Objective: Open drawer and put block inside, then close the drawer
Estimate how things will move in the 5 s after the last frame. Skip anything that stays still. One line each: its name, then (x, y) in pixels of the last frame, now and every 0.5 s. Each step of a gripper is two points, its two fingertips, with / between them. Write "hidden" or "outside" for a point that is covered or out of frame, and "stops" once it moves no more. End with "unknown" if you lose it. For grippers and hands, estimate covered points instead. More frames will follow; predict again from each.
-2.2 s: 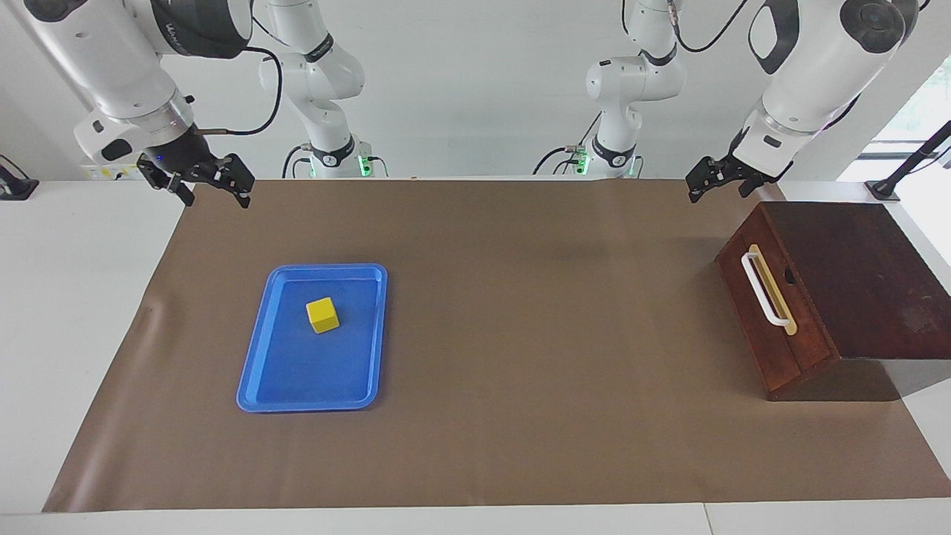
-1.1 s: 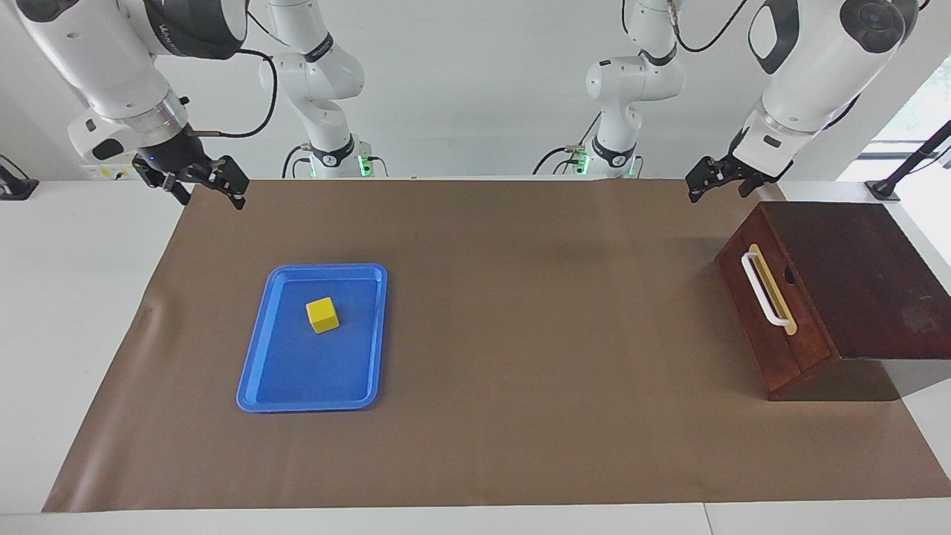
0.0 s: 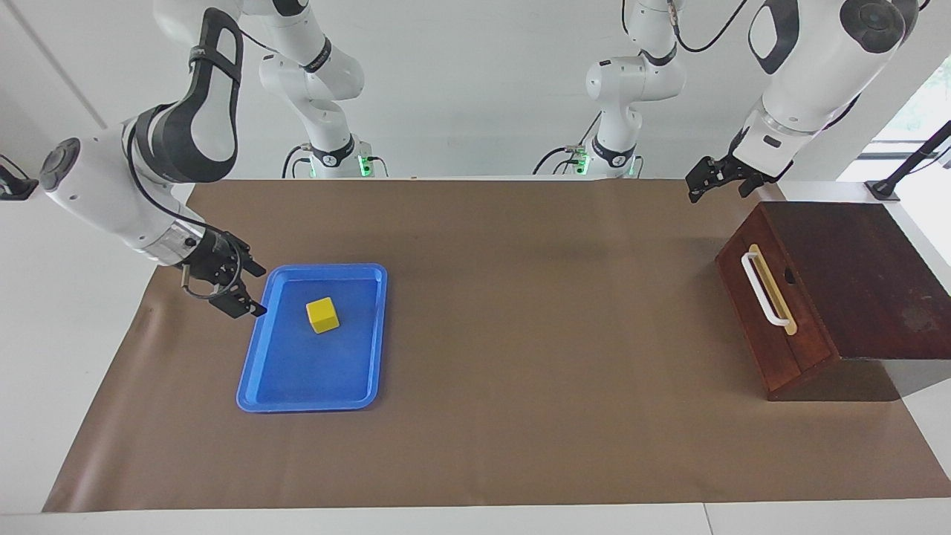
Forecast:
yellow block: (322, 314) (322, 314) (322, 314) (322, 314) (322, 314) (322, 312) (322, 310) (330, 315) (385, 315) (451, 308) (495, 296)
wooden drawer with white handle: (810, 299) (810, 299) (810, 299) (810, 299) (810, 299) (808, 299) (789, 299) (757, 299) (748, 299) stops
robot's left gripper: (695, 198)/(742, 193) (695, 198)/(741, 193) (695, 199)/(741, 194) (709, 235)/(759, 227) (713, 283)/(762, 276) (721, 306)/(768, 300) (695, 313)/(741, 306) (647, 309)/(692, 302) (633, 304)/(678, 297) (638, 285)/(683, 272) (633, 297)/(644, 260)
robot's right gripper: (261, 275)/(262, 311) (288, 297)/(290, 333) (299, 302)/(306, 334) (308, 302)/(318, 331) (312, 301)/(321, 331) (315, 304)/(323, 328) (318, 308)/(323, 326) (318, 313)/(322, 332) (371, 312)/(374, 335) (459, 302)/(462, 326) (490, 290)/(494, 314)

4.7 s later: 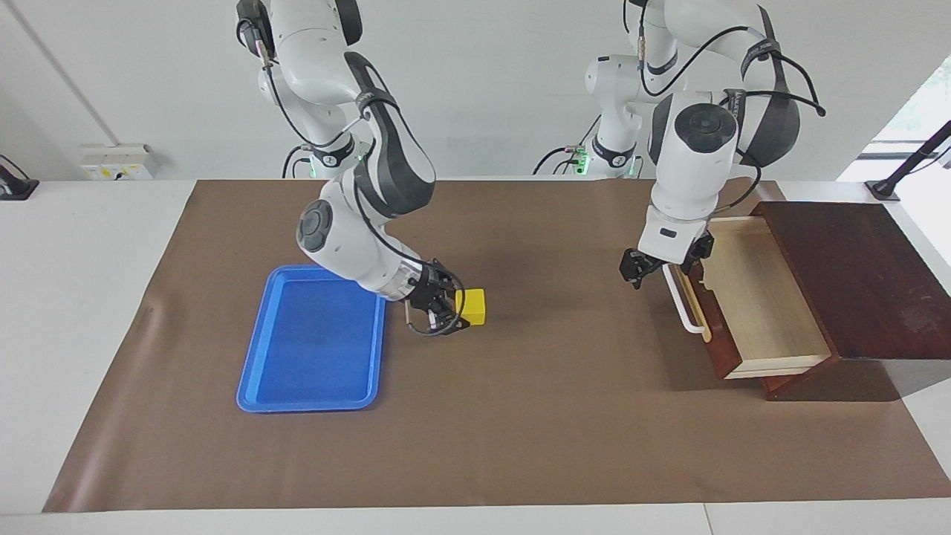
yellow block: (470, 306) (507, 291) (522, 287) (528, 284) (529, 284) (529, 284) (539, 284) (628, 273) (718, 265) (736, 286) (742, 295)
robot's left gripper: (635, 286)/(674, 265) (628, 301)/(626, 262) (550, 306)/(546, 266) (545, 305)/(539, 266) (541, 302)/(537, 278) (541, 302)/(537, 279) (563, 296)/(557, 273) (669, 279)/(660, 255) (736, 284)/(727, 259) (770, 305)/(758, 283) (749, 311)/(739, 289)
robot's right gripper: (476, 297)/(479, 320) (499, 287)/(503, 310) (516, 283)/(521, 306) (521, 284)/(526, 306) (522, 282)/(527, 304) (522, 282)/(527, 305) (503, 283)/(509, 321) (398, 279)/(411, 314) (255, 249)/(292, 269) (186, 212)/(238, 222) (199, 214)/(253, 214)

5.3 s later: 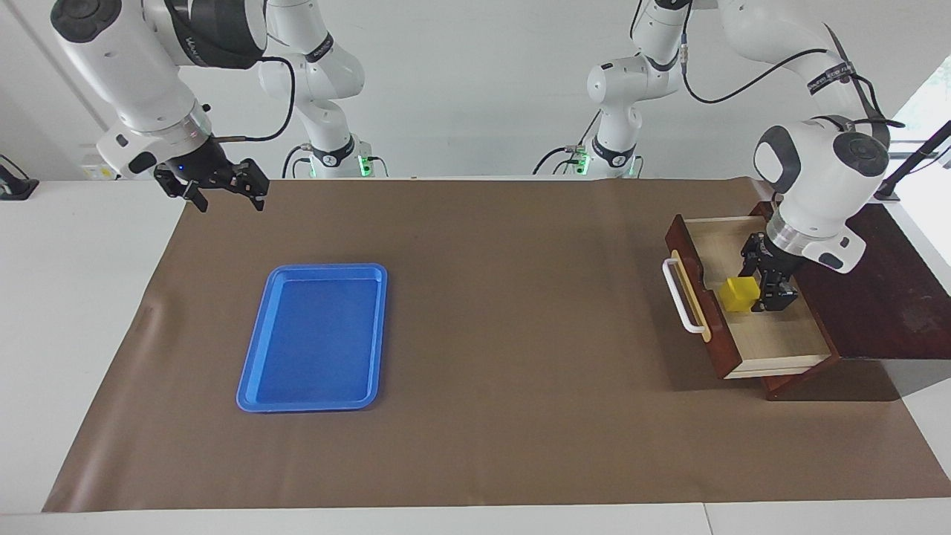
yellow block: (740, 294) (740, 294) (746, 294) (764, 295) hidden hidden hidden hidden hidden hidden hidden
wooden drawer with white handle: (747, 299) (747, 299) (749, 299) (764, 299) (798, 299) (809, 299) stops
robot's left gripper: (757, 309)/(744, 281) (720, 302)/(704, 262) (701, 311)/(687, 273) (723, 311)/(708, 272) (782, 309)/(763, 271) (795, 308)/(776, 270) (783, 285)/(781, 246) (720, 241)/(748, 212) (707, 233)/(747, 217) (709, 223)/(753, 213) (693, 217)/(739, 211)

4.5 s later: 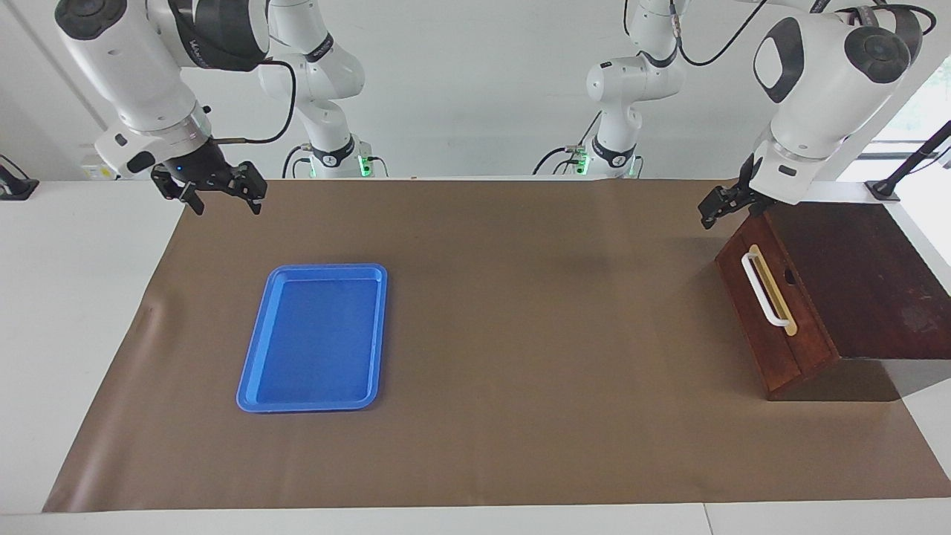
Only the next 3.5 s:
robot's left gripper: (708, 225)/(751, 214) (694, 217)/(740, 211) (691, 204)/(737, 199) (683, 204)/(730, 199) (684, 202)/(731, 198) (691, 203)/(737, 198) stops

